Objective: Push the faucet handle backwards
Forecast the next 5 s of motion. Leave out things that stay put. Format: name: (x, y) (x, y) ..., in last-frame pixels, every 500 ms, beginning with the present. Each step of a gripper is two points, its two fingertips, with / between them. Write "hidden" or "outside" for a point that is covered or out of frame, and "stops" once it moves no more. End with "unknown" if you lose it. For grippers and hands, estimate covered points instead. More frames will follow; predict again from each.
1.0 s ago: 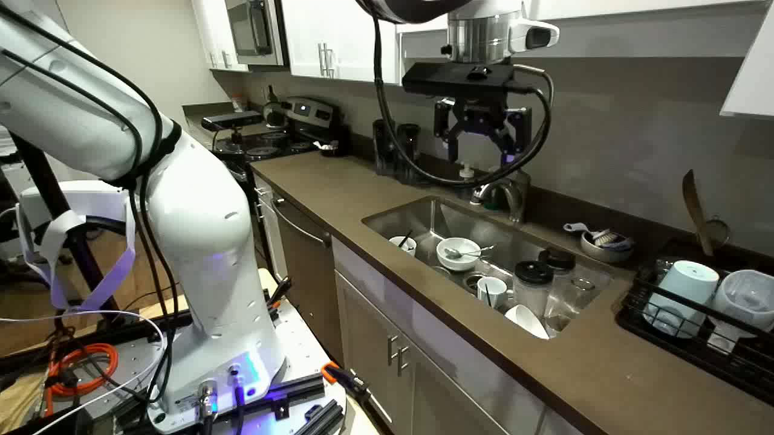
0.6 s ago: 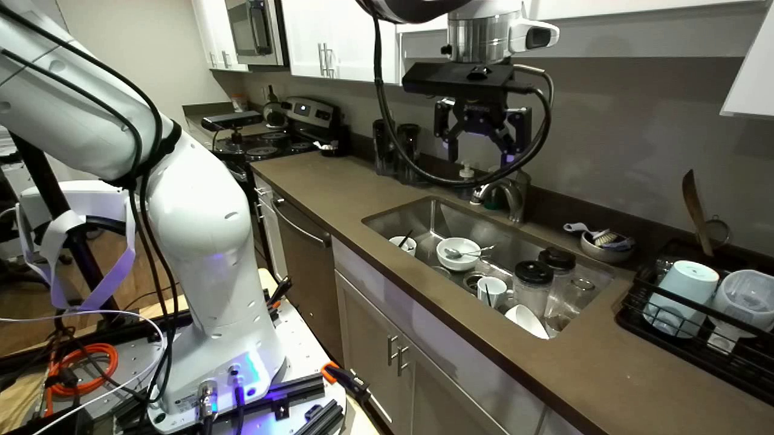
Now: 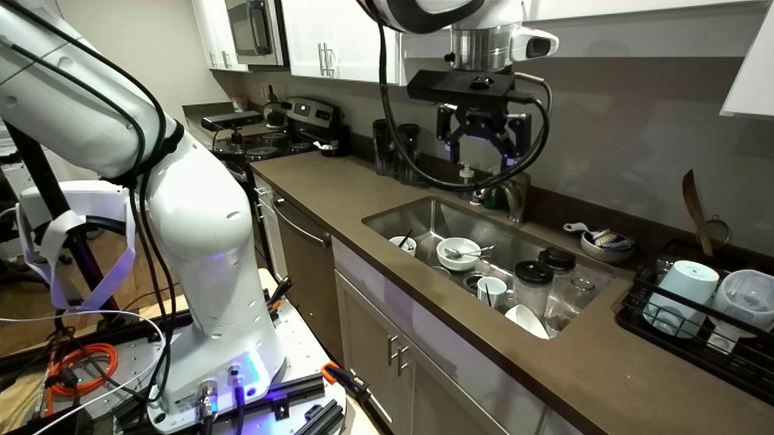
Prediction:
black robot gripper: (455, 164)/(505, 173) (467, 173)/(513, 184) (468, 176)/(510, 186) (473, 173)/(514, 180) (480, 170)/(514, 173) (493, 166)/(513, 167) (501, 166)/(509, 166) (505, 168)/(509, 168) (509, 170)/(513, 170) (513, 173)/(517, 173) (516, 177)/(520, 177)

